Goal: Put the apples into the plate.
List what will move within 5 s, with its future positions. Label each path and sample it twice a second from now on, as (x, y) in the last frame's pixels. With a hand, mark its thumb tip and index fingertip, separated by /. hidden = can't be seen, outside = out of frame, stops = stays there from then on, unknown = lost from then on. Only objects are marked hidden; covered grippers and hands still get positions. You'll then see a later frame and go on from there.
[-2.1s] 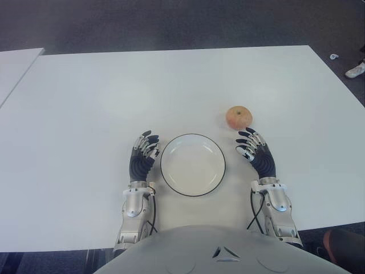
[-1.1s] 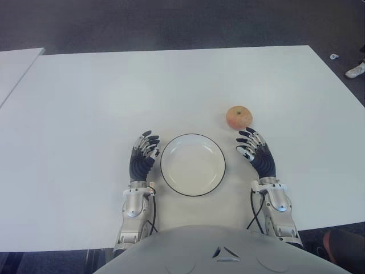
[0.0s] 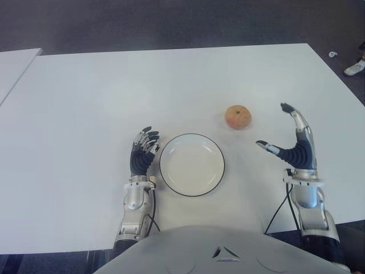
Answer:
left robot hand: (159, 140)/(151, 127) (160, 139)/(153, 126) (159, 138)/(152, 125) (159, 138)/(152, 125) (156, 142)/(150, 129) (155, 145)/(148, 132) (152, 146)/(144, 133) (150, 147)/(142, 134) stops
right robot hand: (256, 142)/(281, 104) (241, 143)/(258, 96) (225, 135)/(234, 96) (218, 130)/(222, 97) (218, 125)/(223, 98) (217, 119)/(223, 95) (218, 120)/(225, 96) (219, 122)/(227, 98) (220, 127)/(229, 104) (220, 127)/(229, 104) (218, 124)/(229, 102)

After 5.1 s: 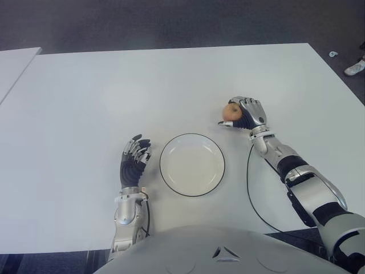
red-yellow apple: (234, 114) (232, 99) (225, 102) (213, 121) (202, 140) (194, 151) (190, 156) (189, 157) (187, 158) stops
white plate with dark rim: (193, 165) (193, 165) (193, 165) (193, 165) (193, 165) (193, 165) (193, 165) (194, 164) (197, 165) (199, 168) (200, 169)
right robot hand: (218, 123)/(229, 102) (215, 113)/(226, 87) (208, 119)/(217, 87) (197, 140)/(204, 105) (188, 162)/(190, 126) (183, 174)/(182, 138) (180, 178)/(179, 143) (178, 180)/(177, 145) (180, 178)/(177, 141) (184, 177)/(176, 134) (188, 180)/(179, 135)

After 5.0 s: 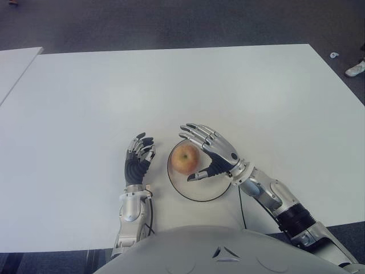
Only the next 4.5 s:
left robot hand: (154, 146)/(145, 134) (154, 145)/(145, 133) (155, 144)/(146, 131) (154, 142)/(146, 130) (153, 142)/(145, 130) (152, 142)/(144, 130) (150, 142)/(142, 130) (148, 142)/(140, 129) stops
right robot hand: (188, 180)/(179, 135) (195, 172)/(187, 124) (206, 155)/(201, 104) (217, 143)/(213, 91) (234, 129)/(232, 89) (246, 126)/(246, 104) (248, 133)/(251, 117) (247, 136)/(255, 121) (245, 136)/(256, 120) (243, 135)/(256, 119)

